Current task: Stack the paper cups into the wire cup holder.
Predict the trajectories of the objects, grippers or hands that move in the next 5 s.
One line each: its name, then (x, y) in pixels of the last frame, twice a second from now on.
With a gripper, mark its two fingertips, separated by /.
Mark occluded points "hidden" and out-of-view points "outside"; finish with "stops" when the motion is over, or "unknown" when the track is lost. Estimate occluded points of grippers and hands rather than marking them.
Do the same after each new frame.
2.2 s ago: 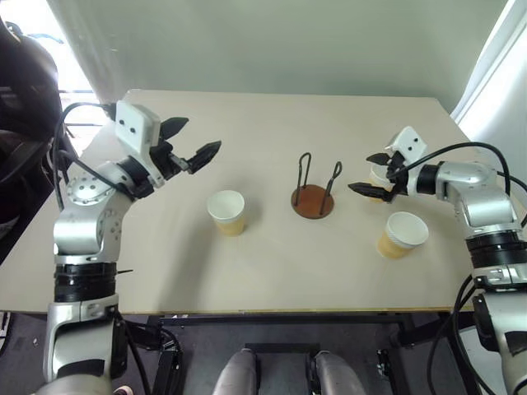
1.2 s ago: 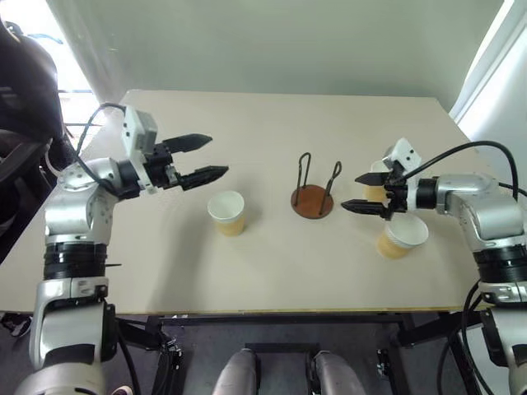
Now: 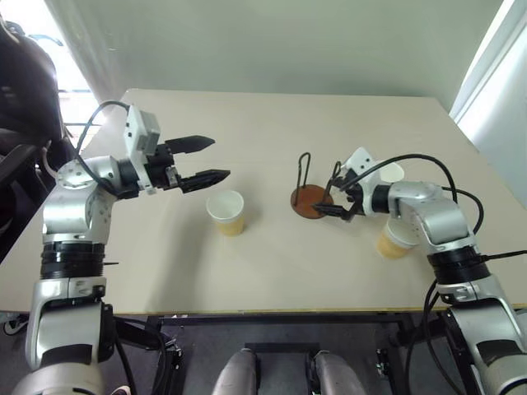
wire cup holder with wooden base: (315, 190) (314, 192) (312, 198) (307, 211) (302, 223) (300, 230) stops
left gripper: (216, 142)/(231, 172) (216, 141)/(231, 171) (216, 140)/(231, 170) (213, 140)/(228, 171) (210, 142)/(225, 172) (209, 141)/(225, 171) (210, 146)/(225, 177) (211, 155)/(224, 188) (208, 170)/(213, 207) (205, 181)/(203, 222) (207, 183)/(203, 224)
right gripper: (328, 182)/(312, 207) (320, 190)/(312, 202) (315, 200)/(314, 203) (313, 212)/(312, 215) (309, 224)/(308, 228) (310, 225)/(308, 237) (322, 216)/(319, 236) (340, 202)/(338, 226) (345, 192)/(343, 217) (349, 186)/(347, 211) (351, 180)/(351, 205)

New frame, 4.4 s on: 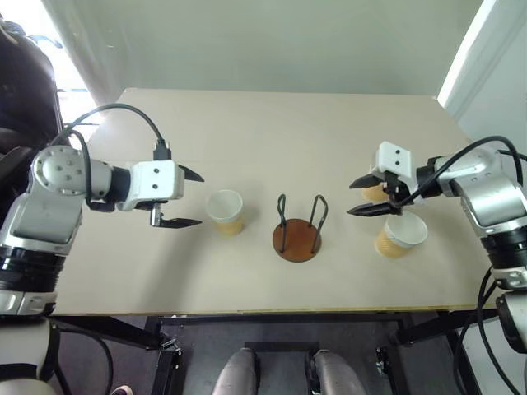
yellow and white paper cup: (226, 212) (225, 212) (224, 212) (224, 212) (224, 212) (224, 212) (223, 211) (222, 200) (240, 157) (260, 160) (280, 162)
left gripper: (204, 181)/(203, 222) (207, 183)/(203, 223) (209, 185)/(203, 225) (210, 188)/(202, 228) (216, 194)/(207, 233) (222, 201)/(211, 238) (224, 207)/(216, 236) (222, 208)/(221, 217) (239, 167)/(240, 175) (256, 169)/(258, 179) (273, 170)/(276, 183)
right gripper: (348, 188)/(347, 212) (351, 181)/(350, 206) (354, 174)/(354, 201) (357, 169)/(357, 196) (357, 170)/(358, 197) (357, 171)/(358, 198) (358, 171)/(358, 198) (361, 171)/(361, 199) (375, 174)/(376, 201) (374, 179)/(375, 205) (373, 183)/(374, 210)

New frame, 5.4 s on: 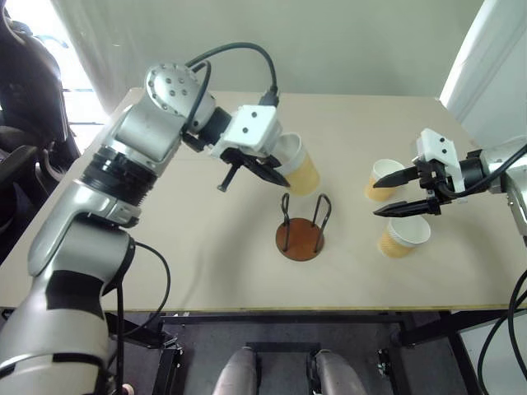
yellow and white paper cup: (296, 165) (297, 174) (298, 183) (300, 195) (302, 222) stops
yellow and white paper cup: (385, 180) (386, 180) (387, 180) (387, 180) (387, 180) (385, 180) (385, 180) (385, 180) (385, 179) (384, 175) (378, 163)
left gripper: (287, 171)/(291, 186) (288, 181)/(291, 194) (290, 189)/(291, 202) (295, 193)/(290, 211) (312, 173)/(289, 213) (312, 124)/(307, 168) (292, 130)/(293, 167) (275, 141)/(278, 175) (260, 146)/(260, 182) (252, 158)/(250, 191) (254, 169)/(253, 199)
right gripper: (372, 186)/(373, 213) (372, 183)/(374, 211) (372, 180)/(375, 209) (372, 177)/(376, 208) (374, 173)/(376, 204) (377, 161)/(375, 188) (379, 160)/(377, 187) (391, 168)/(387, 193) (386, 174)/(384, 193) (386, 181)/(385, 189) (386, 170)/(383, 178)

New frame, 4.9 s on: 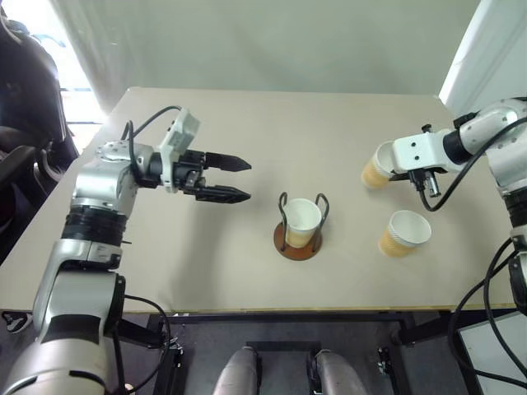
yellow and white paper cup: (383, 165) (357, 154) (332, 147) (323, 170) (315, 189) (315, 194) (314, 198) (310, 200) (309, 205) (308, 210) (308, 211)
left gripper: (252, 167)/(251, 197) (260, 178)/(259, 207) (254, 173)/(248, 207) (245, 169)/(241, 204) (245, 164)/(241, 201) (245, 163)/(240, 200) (245, 163)/(240, 200) (245, 164)/(240, 200) (247, 164)/(242, 200) (249, 164)/(244, 200) (257, 161)/(251, 198)
right gripper: (390, 173)/(388, 180) (369, 160)/(365, 171) (345, 151)/(340, 165) (338, 174)/(333, 188) (328, 191)/(324, 205) (324, 197)/(326, 211) (314, 195)/(330, 221) (306, 192)/(322, 219) (334, 199)/(349, 226) (362, 206)/(376, 234) (392, 228)/(407, 258)

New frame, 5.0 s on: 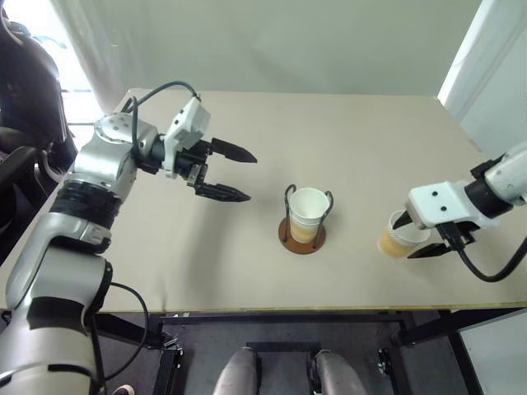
yellow and white paper cup: (404, 234) (404, 234) (404, 234) (400, 197) (367, 162) (339, 156) (324, 166) (320, 175) (320, 180) (324, 185) (328, 189)
left gripper: (257, 161)/(251, 198) (257, 162)/(251, 199) (253, 163)/(246, 200) (254, 164)/(247, 201) (258, 169)/(252, 204) (263, 170)/(257, 206) (266, 168)/(260, 204) (260, 168)/(254, 203) (255, 162)/(248, 200) (254, 154)/(246, 194) (254, 146)/(245, 187)
right gripper: (392, 228)/(407, 258) (413, 225)/(427, 252) (409, 244)/(413, 253) (406, 207)/(410, 215) (375, 176)/(378, 184) (350, 169)/(351, 178) (338, 178)/(339, 188) (333, 186)/(335, 196) (333, 192)/(334, 201) (336, 195)/(338, 204) (340, 199)/(342, 208)

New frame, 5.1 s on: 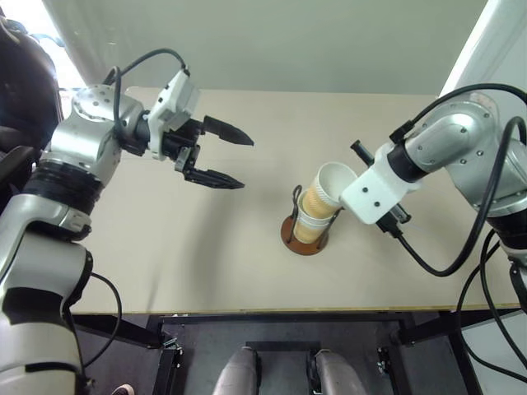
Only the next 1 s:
yellow and white paper cup: (329, 190) (322, 197) (313, 205)
right gripper: (341, 200)/(343, 208) (333, 191)/(339, 204) (323, 179)/(335, 197)

